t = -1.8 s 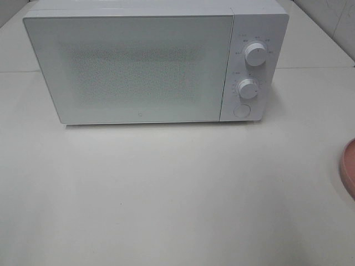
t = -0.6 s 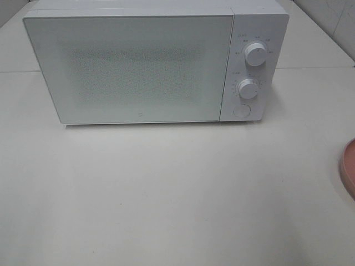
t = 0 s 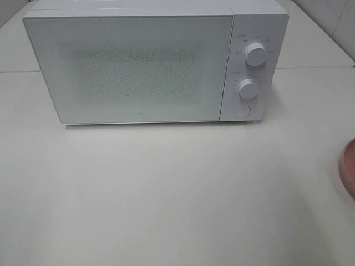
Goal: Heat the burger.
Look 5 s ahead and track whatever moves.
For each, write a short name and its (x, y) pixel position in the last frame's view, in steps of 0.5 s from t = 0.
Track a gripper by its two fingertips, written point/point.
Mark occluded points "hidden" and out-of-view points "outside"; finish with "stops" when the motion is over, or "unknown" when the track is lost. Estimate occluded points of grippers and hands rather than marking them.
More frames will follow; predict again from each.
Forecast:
white microwave door: (133, 70) (133, 70) (133, 70) (133, 70) (133, 70) (133, 70) (133, 70) (133, 70) (126, 80) (114, 98) (102, 113)
right gripper: outside outside (275, 122)/(279, 117) (265, 121)/(267, 116) (252, 119)/(252, 115) (244, 117)/(243, 113) (239, 114)/(238, 111) (237, 113)/(236, 109) stops

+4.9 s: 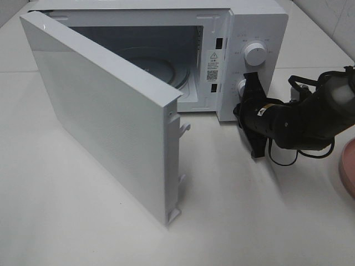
white microwave door: (104, 112) (93, 119) (82, 125) stops
right gripper: (236, 113)/(236, 109) (235, 112)/(234, 108) (233, 111)/(232, 107) (238, 121)/(237, 117) (243, 132)/(252, 127) (264, 159)/(292, 151) (292, 174)/(345, 168) (291, 165)/(354, 167) (316, 173)/(354, 174) (333, 186)/(354, 184) (342, 194)/(354, 187)

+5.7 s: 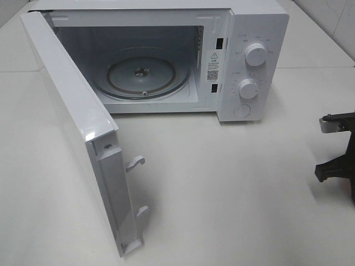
pink plate: (354, 173) (354, 175) (349, 171) (313, 173) (280, 170) (250, 166) (221, 161) (195, 156) (176, 142) (162, 128) (159, 122)
burger: hidden hidden (354, 160) (331, 156) (294, 146) (261, 139) (229, 133) (201, 127) (183, 112) (168, 101) (164, 97)
right gripper: (354, 205)/(354, 191) (353, 207)/(354, 191) (327, 197)/(339, 184) (308, 204)/(313, 191) (285, 199)/(288, 186) (266, 191)/(268, 178) (249, 182)/(249, 169) (233, 174)/(231, 160) (216, 160)/(215, 146) (198, 144)/(197, 132) (192, 137)/(191, 124)

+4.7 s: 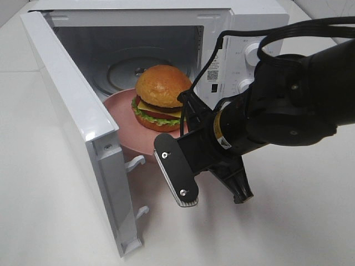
pink plate: (158, 124) (159, 120) (155, 112) (149, 100) (143, 89) (141, 86) (139, 82) (140, 75) (140, 69) (139, 68) (132, 71)
burger: (163, 99) (165, 95) (164, 88) (159, 76) (153, 64) (150, 61) (147, 59) (149, 53) (149, 49) (148, 49) (141, 50)
right gripper: (192, 139)/(191, 127) (193, 135)/(192, 123) (186, 126)/(185, 114) (177, 114)/(176, 103) (167, 102)/(167, 92) (162, 98)/(161, 88) (158, 94)/(158, 84) (158, 87)/(157, 78) (157, 82)/(156, 73) (155, 82)/(155, 73) (149, 85)/(149, 76)

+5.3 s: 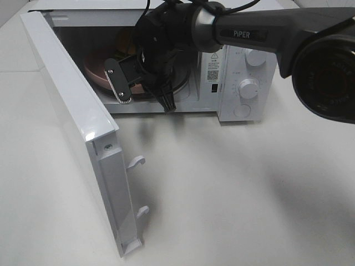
right gripper: (145, 86)/(145, 78) (148, 91)/(143, 75) (150, 96)/(141, 73) (151, 100)/(141, 71) (159, 109)/(152, 85) (175, 123)/(170, 102) (195, 134)/(194, 114) (213, 135)/(217, 119) (236, 132)/(257, 115) (280, 135)/(311, 115) outside

